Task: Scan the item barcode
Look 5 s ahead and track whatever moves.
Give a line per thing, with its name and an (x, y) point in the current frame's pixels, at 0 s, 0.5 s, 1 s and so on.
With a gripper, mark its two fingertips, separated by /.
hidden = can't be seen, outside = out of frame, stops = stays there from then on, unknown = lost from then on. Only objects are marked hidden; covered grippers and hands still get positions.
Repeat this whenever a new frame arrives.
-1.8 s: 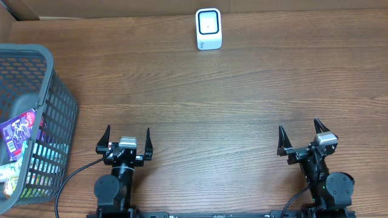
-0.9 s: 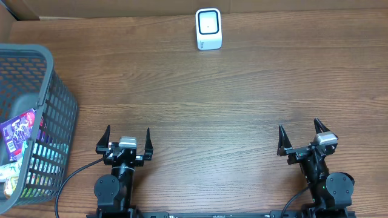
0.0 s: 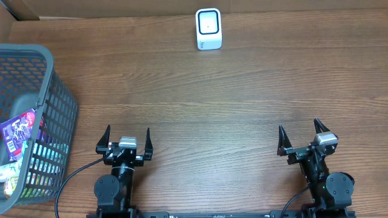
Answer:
robot's left gripper: (110, 127)/(144, 130) (111, 128)/(144, 129) (114, 129)/(146, 128) (103, 117)/(138, 116) (91, 98)/(131, 93) (100, 80)/(135, 73) (8, 90)/(40, 62) outside/(6, 89) outside/(11, 105) (6, 136)/(27, 110) (8, 129)/(29, 106)

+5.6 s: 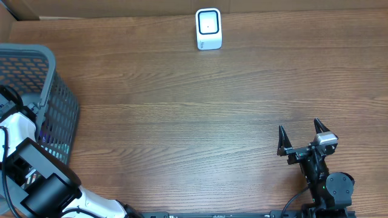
purple package: (24, 133) (26, 133) (18, 114) (31, 109) (36, 110) (36, 110) (36, 110) (36, 109) (39, 110) (14, 84) (70, 72)
teal packet: (47, 150) (49, 150) (48, 147) (49, 140) (50, 138) (50, 138) (50, 138) (50, 138) (52, 140) stops
robot's left gripper: (21, 132)/(38, 117) (29, 124)/(29, 124) (7, 105)/(7, 104) outside (5, 112)/(18, 92) (26, 135)/(41, 107) (33, 133)/(49, 108) (35, 128)/(48, 108) (43, 120)/(43, 120) outside (51, 88)/(51, 88)

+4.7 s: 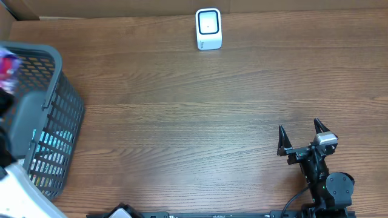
purple package: (1, 71) (115, 73) (188, 94) (207, 113) stops
robot's left gripper: outside (101, 86)/(101, 86) (174, 96)/(174, 96) (189, 113)/(203, 115) (154, 72)/(186, 74) (24, 95)/(58, 68) (15, 149)/(31, 116) (38, 154)/(51, 125) (36, 149)/(47, 121) (48, 150)/(58, 121) (31, 143)/(40, 113)

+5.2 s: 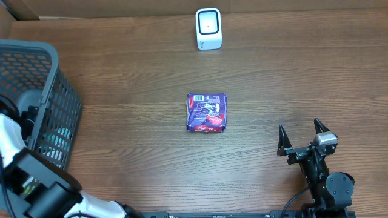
teal packet: (52, 139) (51, 139) (42, 132) (25, 105) (102, 97) (155, 103) (173, 117) (175, 124) stops
robot's left gripper: (41, 148)/(48, 119) (47, 151)/(54, 126) (51, 138)/(52, 137) outside (93, 83)/(95, 82) (159, 99)/(160, 99) (161, 113)/(179, 112) (130, 71)/(163, 64) (12, 117)/(38, 85) outside/(5, 120) (21, 167)/(28, 135)

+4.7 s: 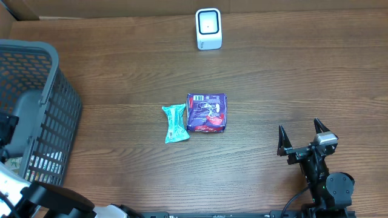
white tube with gold cap: (26, 165) (26, 165) (26, 165) (26, 161) (26, 157) (25, 132) (25, 83) (78, 79) (135, 106) (152, 116) (159, 117)
robot's left gripper: (3, 156)/(12, 123) (19, 171)/(25, 140) (17, 175)/(24, 144) (23, 175)/(30, 146) (28, 162)/(28, 161) (10, 130)/(10, 130) (15, 70)/(15, 69) (73, 71)/(73, 71) (140, 103)/(140, 103) (153, 112)/(154, 112) (140, 111)/(159, 110)

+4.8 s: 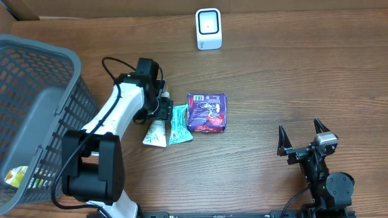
grey plastic basket: (41, 123) (40, 121) (38, 119) (35, 115) stops
yellow-green packet: (27, 179) (27, 177) (27, 175) (28, 172) (29, 168) (29, 168) (29, 168) (29, 169) (29, 170) (30, 171) hidden
robot's left gripper: (148, 116)/(168, 116) (121, 94)/(144, 92) (92, 88)/(116, 87) (68, 87)/(93, 83) (57, 75)/(84, 62) outside/(5, 94) (9, 164)/(19, 129) (37, 177)/(45, 146) (34, 176)/(41, 145) (31, 183)/(38, 153) (38, 185)/(44, 156)

